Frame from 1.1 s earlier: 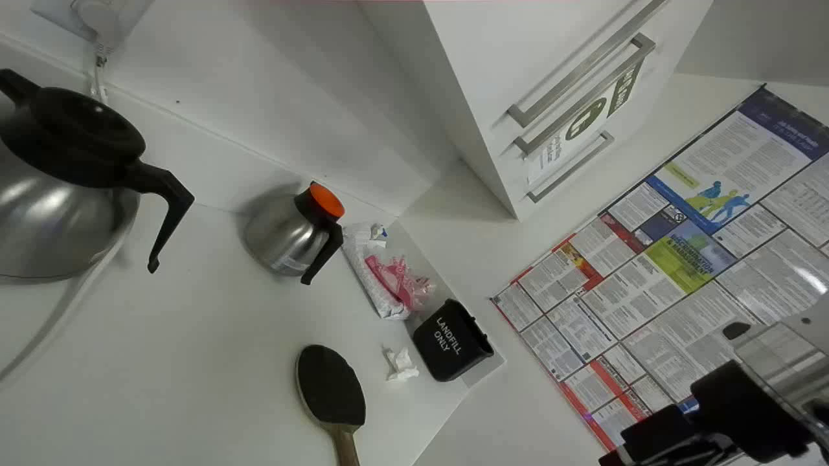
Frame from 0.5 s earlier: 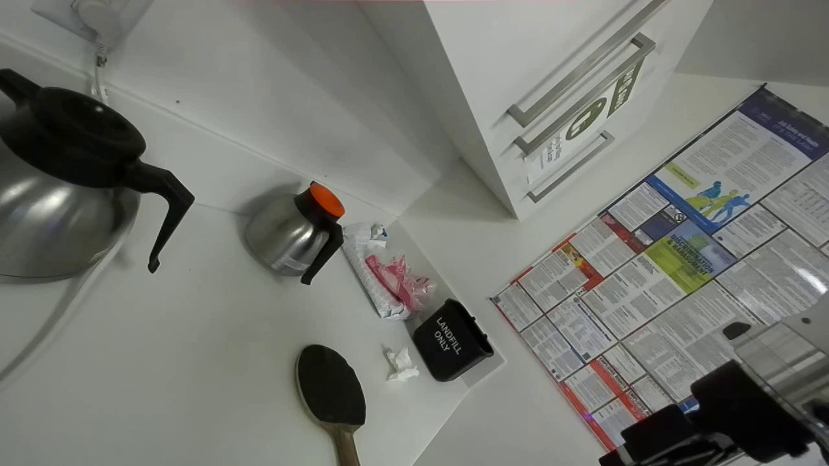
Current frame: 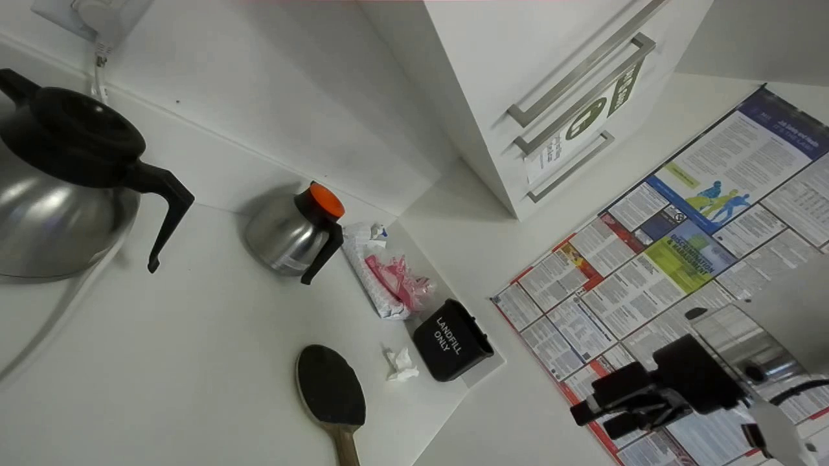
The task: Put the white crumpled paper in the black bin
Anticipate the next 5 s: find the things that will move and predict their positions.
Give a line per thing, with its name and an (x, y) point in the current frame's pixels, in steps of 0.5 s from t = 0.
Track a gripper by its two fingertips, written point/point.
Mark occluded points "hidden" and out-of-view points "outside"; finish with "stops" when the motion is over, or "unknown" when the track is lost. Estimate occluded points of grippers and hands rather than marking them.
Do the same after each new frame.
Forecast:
gripper: (607, 429)/(577, 418) (555, 386)/(533, 375) (550, 383)/(527, 372) (527, 380)/(500, 367) (480, 364)/(454, 352) (451, 357)/(426, 345) (431, 355)/(406, 343) stops

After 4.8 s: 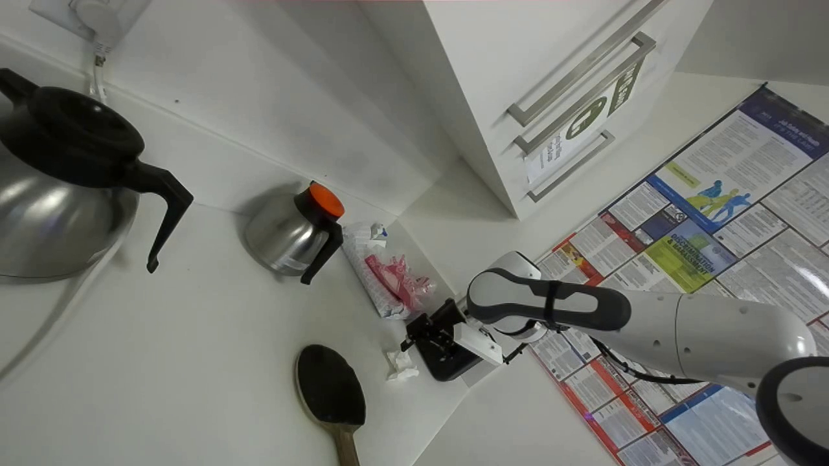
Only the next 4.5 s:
white crumpled paper: (400, 365) (400, 365) (397, 363) (391, 359) (417, 351) (467, 328) (482, 326) (482, 335) hidden hidden
gripper: (429, 361)/(404, 349) (427, 352)/(401, 341) (405, 366)/(382, 358) (391, 360)/(383, 358) (412, 353)/(410, 352) (470, 329)/(469, 328) (492, 327)/(490, 326) (487, 337)/(478, 329) (493, 334)/(473, 315) (491, 319)/(468, 300)

